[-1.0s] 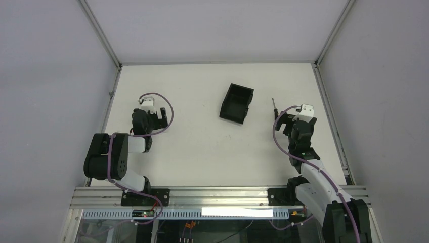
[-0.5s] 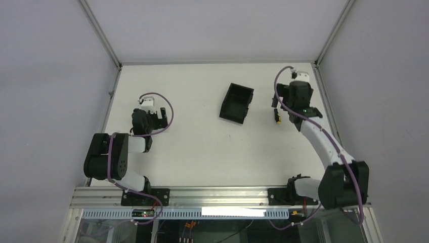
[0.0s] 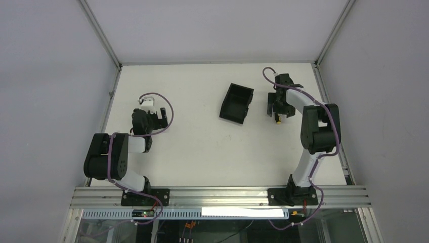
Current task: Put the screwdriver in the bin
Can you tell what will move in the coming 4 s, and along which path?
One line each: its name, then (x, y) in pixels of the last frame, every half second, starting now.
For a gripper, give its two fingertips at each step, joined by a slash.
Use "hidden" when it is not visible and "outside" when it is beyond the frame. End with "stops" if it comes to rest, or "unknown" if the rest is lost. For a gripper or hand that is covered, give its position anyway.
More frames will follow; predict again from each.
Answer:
black and yellow screwdriver: (276, 112) (278, 111) (283, 91) (258, 84) (235, 91) (237, 103) (238, 108) stops
right gripper: (269, 116)/(287, 117) (276, 118)/(281, 118) (281, 98)/(285, 98) (255, 93)/(260, 93) (234, 100)/(239, 100) (234, 107)/(242, 108) (230, 103)/(246, 106) (252, 94)/(269, 96) (290, 92)/(308, 96)

